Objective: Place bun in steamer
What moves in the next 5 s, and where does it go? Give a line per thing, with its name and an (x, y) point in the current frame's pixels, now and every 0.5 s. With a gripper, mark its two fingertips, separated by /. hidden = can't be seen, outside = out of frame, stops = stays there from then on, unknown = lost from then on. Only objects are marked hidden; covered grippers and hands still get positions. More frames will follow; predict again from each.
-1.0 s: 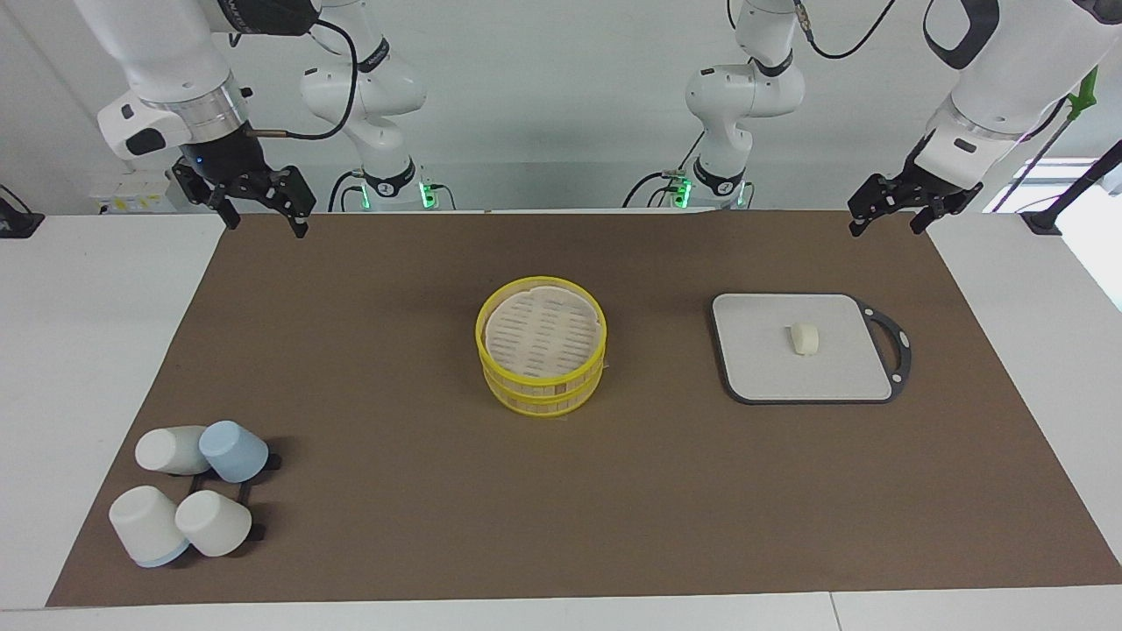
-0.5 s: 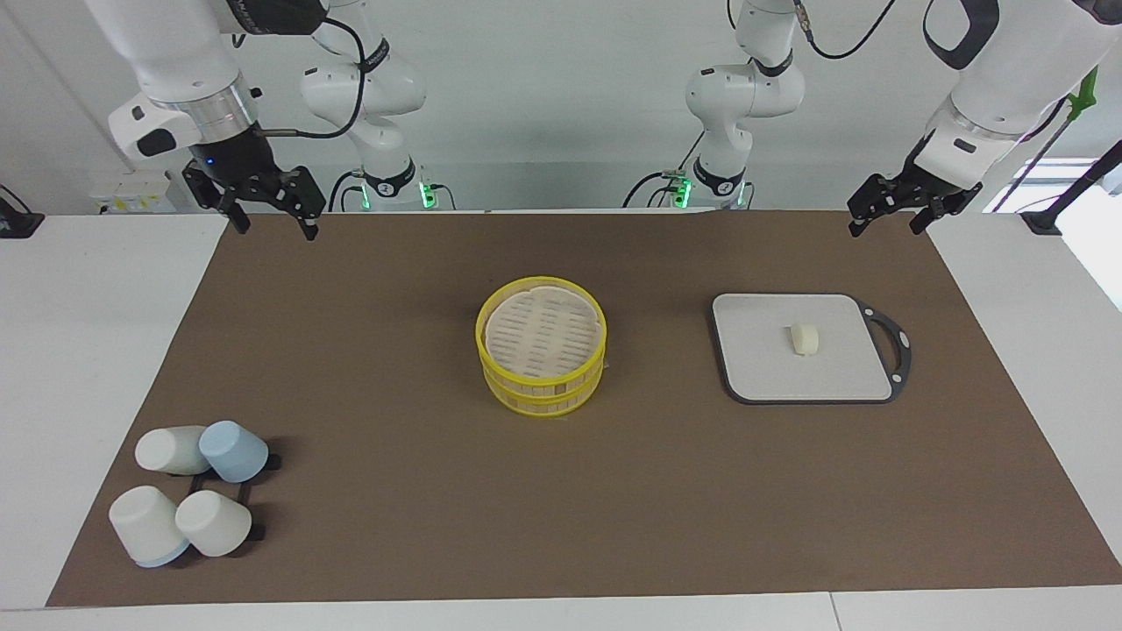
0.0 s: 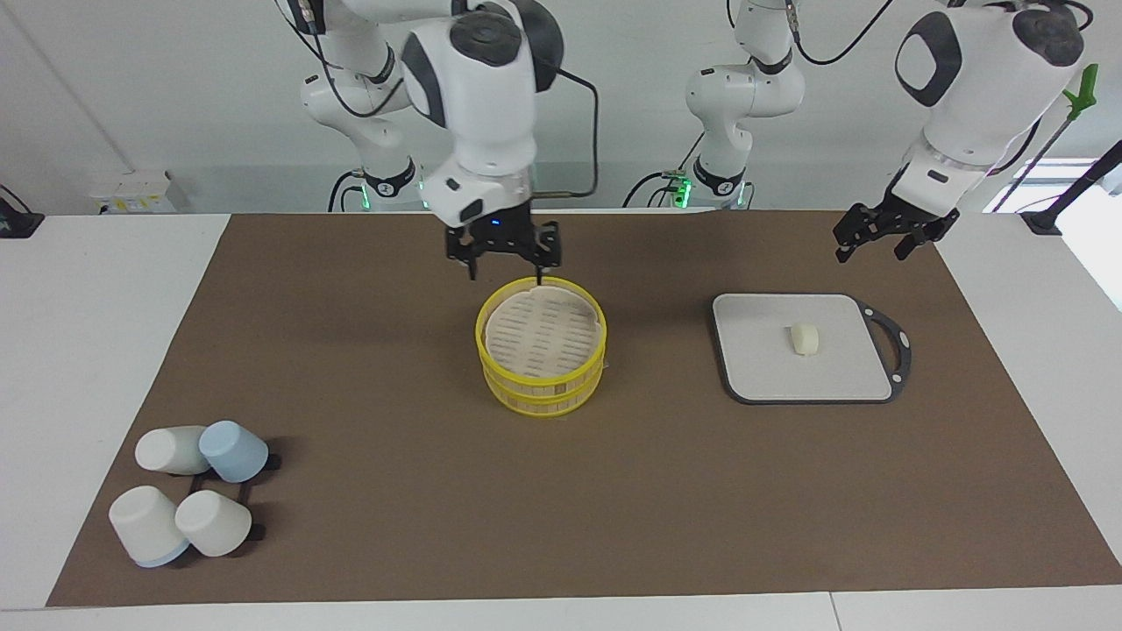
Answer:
yellow-rimmed woven steamer lid: (542, 331) (542, 331) (542, 331) (542, 331) (509, 334) (359, 323) (278, 329) (290, 330) (319, 325) (412, 323) (502, 328)
small white bun: (805, 338) (805, 338) (805, 340) (808, 342) (825, 331) (729, 318) (594, 332) (561, 343) (558, 347) hidden hidden
robot's left gripper: (844, 259)/(898, 256) (795, 318)/(841, 317) (783, 338)/(826, 337) (796, 342)/(811, 342) (810, 335)/(825, 334) (738, 313)/(753, 310) (573, 333)/(587, 330) (546, 350)/(561, 346) (542, 349)/(586, 336) (684, 310)/(732, 296) (815, 278)/(866, 272)
robot's right gripper: (475, 277)/(535, 282) (576, 335)/(630, 340) (583, 344)/(631, 348) (599, 347)/(607, 347) (581, 343)/(586, 343) (433, 316)/(438, 316) (356, 319)/(361, 319) (368, 321)/(373, 320) (385, 322)/(391, 321) (538, 314)/(543, 314) (607, 340)/(611, 340)

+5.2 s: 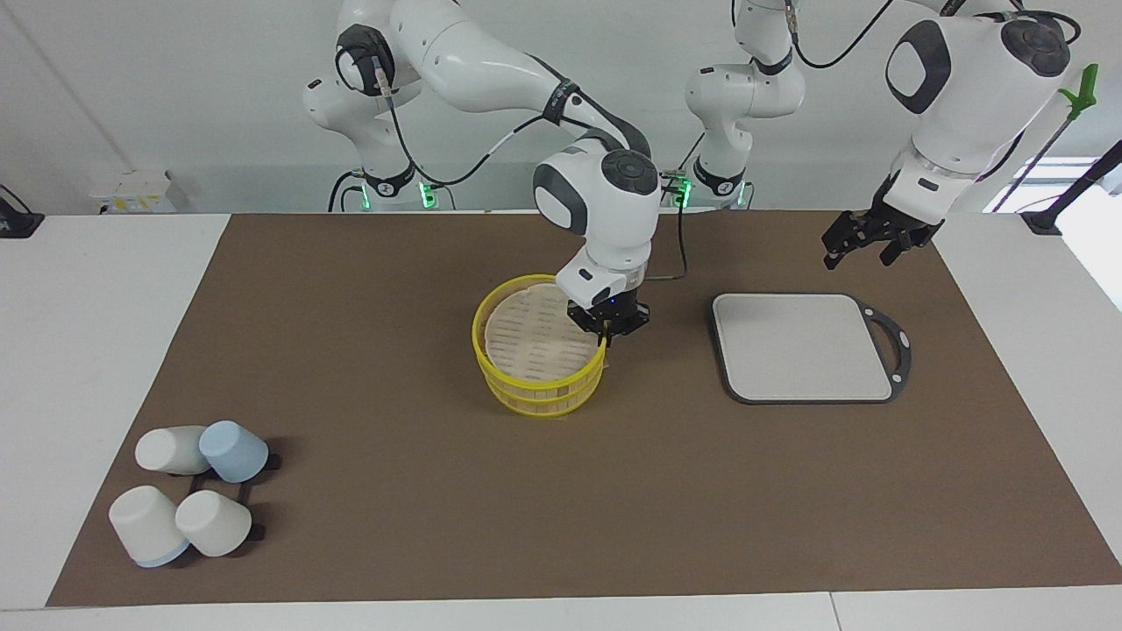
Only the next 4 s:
robot's left gripper: (831, 267)/(883, 263) (835, 240)/(889, 237) (842, 239)/(901, 236) (843, 240)/(902, 237) stops
robot's right gripper: (601, 345)/(606, 345) (601, 346)/(606, 346) (600, 344)/(605, 344) (578, 341)/(617, 344) (437, 326)/(498, 334) (311, 257)/(375, 268) (276, 240)/(338, 248) (234, 250)/(298, 256) (237, 250)/(299, 255)

